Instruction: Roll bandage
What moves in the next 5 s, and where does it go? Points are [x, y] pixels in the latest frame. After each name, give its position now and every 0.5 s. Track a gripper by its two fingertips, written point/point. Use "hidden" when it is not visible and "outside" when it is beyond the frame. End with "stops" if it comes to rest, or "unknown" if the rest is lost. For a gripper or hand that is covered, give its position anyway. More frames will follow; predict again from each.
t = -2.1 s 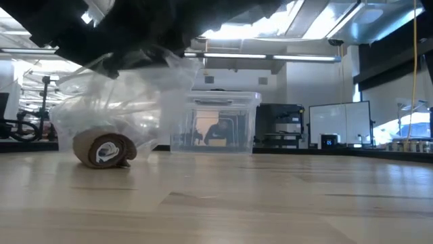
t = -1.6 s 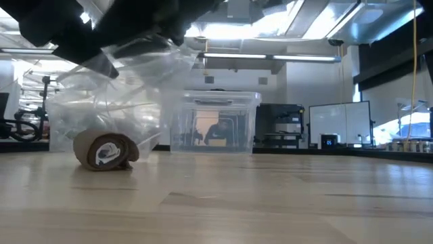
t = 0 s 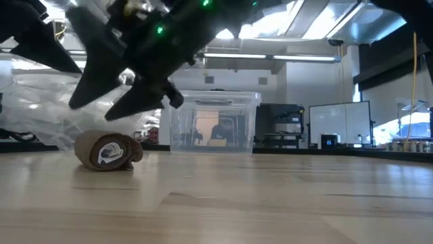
brown bandage roll: [108, 150] [126, 137] [144, 123] hidden hidden hidden [116, 1] [114, 9] [96, 8] [150, 47] [212, 99]
clear zip bag: [71, 108] [69, 108] [68, 107] [79, 89] [83, 60] [82, 42] [106, 28] [88, 32] [70, 48] [131, 49] [200, 61]
robot's left gripper: [79, 74]/[79, 74] [79, 74]/[79, 74] [79, 73]/[79, 73] [85, 51]/[85, 51] outside outside outside outside outside outside outside
robot's right gripper: [76, 106]/[109, 118] [76, 147]/[108, 152] [108, 117]/[110, 117] outside outside outside outside outside outside outside outside

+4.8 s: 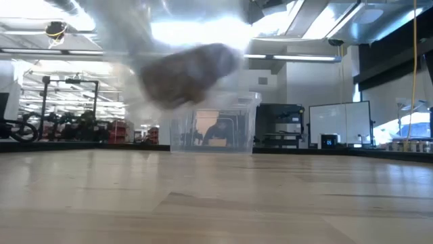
brown bandage roll: [189, 75] [258, 147] [258, 147] [258, 147] [256, 146] [248, 142] [240, 138] [251, 140] [260, 136] [262, 131] [271, 133]
clear zip bag: [176, 49] [247, 87] [246, 87] [246, 87] [245, 86] [237, 85] [229, 83] [237, 86] [240, 83] [240, 79] [244, 80]
robot's left gripper: outside outside outside [157, 39]/[162, 23] [142, 23]/[142, 1] outside [253, 23]/[260, 8] [256, 29]/[257, 26] [261, 9]/[261, 9] [262, 6]/[262, 5] outside
robot's right gripper: outside outside outside [358, 26]/[341, 37] [295, 42]/[284, 58] [272, 45]/[271, 46] [272, 26]/[272, 26] [276, 22]/[275, 24] [282, 22]/[278, 30] [281, 9]/[280, 10] [279, 15]/[279, 15]

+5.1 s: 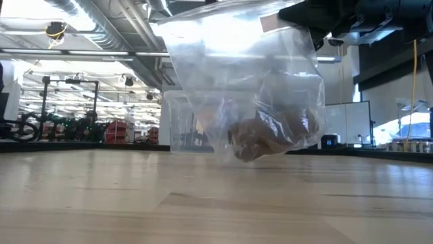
brown bandage roll: [273, 134] [266, 144] [265, 144] [266, 144] [276, 142] [287, 140] [290, 140] [289, 142] [288, 143] [287, 143] [285, 144]
clear zip bag: [245, 80] [240, 88] [239, 87] [239, 88] [250, 92] [261, 97] [262, 97] [256, 95] [255, 95] [254, 95] [251, 97]
robot's left gripper: outside [289, 9]/outside [287, 14]/[293, 7] [288, 11]/[289, 10] [277, 15]/[278, 14] [273, 20]/[274, 18] [271, 23]/[273, 22] [274, 17]/[276, 16] stops
robot's right gripper: [278, 15]/[278, 16] [275, 28]/[275, 28] [275, 25]/[275, 25] [275, 24]/[275, 24] [274, 19]/[274, 19] [276, 17]/[275, 19] outside/[283, 3] outside outside/[278, 9] [272, 7]/[270, 11] [272, 15]/[272, 15]

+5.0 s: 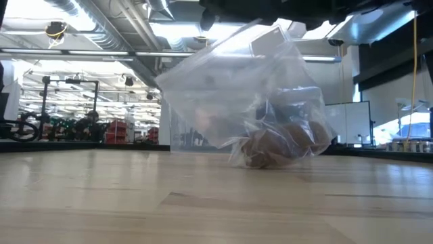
brown bandage roll: [285, 144] [283, 142] [292, 134] [296, 136] [301, 144] [306, 149] [298, 149] [285, 147] stops
clear zip bag: [251, 97] [253, 91] [264, 88] [267, 89] [278, 94] [298, 101] [281, 123] [271, 142] stops
clear lid with black handle: [212, 96] [212, 96] [212, 96] [212, 96] [212, 96] [212, 96] [212, 96] [212, 96] [215, 95] [220, 94] [219, 90]
robot's left gripper: [274, 18]/[276, 16] [268, 22]/[270, 20] [240, 47]/[241, 46] [195, 76]/[196, 75] [198, 80]/[199, 79] [186, 76]/[188, 75] [169, 56]/[175, 54] [156, 90]/[164, 87] [164, 101]/[172, 97] [169, 97]/[176, 91] [169, 96]/[177, 90]
robot's right gripper: [272, 15]/[272, 15] [274, 13]/[274, 13] [273, 9]/[273, 9] [274, 12]/[274, 12] [280, 20]/[279, 24] [277, 24]/[278, 29] [265, 74]/[272, 81] [256, 94]/[262, 107] [254, 94]/[259, 107] [254, 95]/[260, 107] [254, 89]/[259, 101]

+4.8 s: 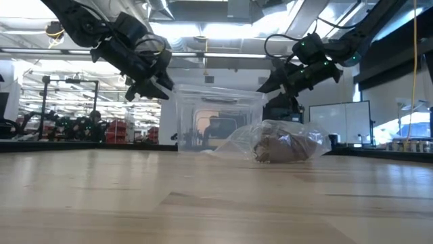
brown bandage roll: [285, 147] [285, 147] [286, 146] [283, 150] [286, 152] [287, 152] [287, 152] [302, 130] [341, 74] [275, 63] [250, 79]
clear zip bag: [271, 142] [271, 142] [272, 142] [276, 142] [277, 143] [277, 144] [278, 143] [287, 122] [306, 70] [260, 39] [243, 56]
clear lid with black handle: [220, 94] [218, 85] [227, 98] [201, 124] [169, 149] [164, 154] stops
robot's left gripper: [169, 97]/[176, 91] [170, 92]/[177, 86] [174, 76]/[180, 70] [176, 77]/[181, 70] [175, 58]/[177, 51] [170, 67]/[172, 59] [164, 63]/[165, 51] [162, 60]/[162, 48] [162, 60]/[162, 48] [162, 36]/[163, 27] [158, 20]/[158, 11]
robot's right gripper: [253, 94]/[260, 107] [254, 80]/[259, 93] [249, 69]/[252, 80] [244, 63]/[244, 67] [275, 33]/[269, 47] [289, 52]/[265, 62] [240, 153]/[227, 137] [237, 155]/[236, 153] [271, 43]/[271, 43] [249, 7]/[249, 7] [238, 28]/[238, 28]

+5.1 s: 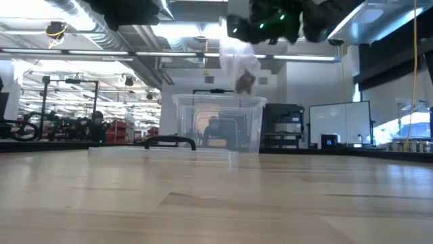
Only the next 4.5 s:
brown bandage roll: [246, 82] [235, 104] [228, 121] [225, 130] [224, 135] [224, 135] [224, 135] [223, 136] [219, 117] [212, 87]
clear zip bag: [239, 60] [232, 91] [226, 112] [224, 115] [222, 117] [222, 117] [222, 118] [221, 119] [221, 99] [222, 66]
robot's left gripper: [158, 20]/[158, 12] [154, 29]/[153, 22] [154, 29]/[153, 22] [154, 29]/[153, 22] [147, 42]/[146, 37] [141, 64]/[142, 65] [143, 66]/[144, 69] [145, 73]/[145, 76] stops
robot's right gripper: [233, 35]/[233, 35] [224, 68]/[224, 68] [244, 82]/[244, 82] [239, 84]/[247, 82] [234, 54]/[243, 53] [232, 57]/[237, 62] [219, 72]/[225, 76] [215, 94]/[220, 96] [216, 67]/[216, 68] [232, 48]/[232, 48]

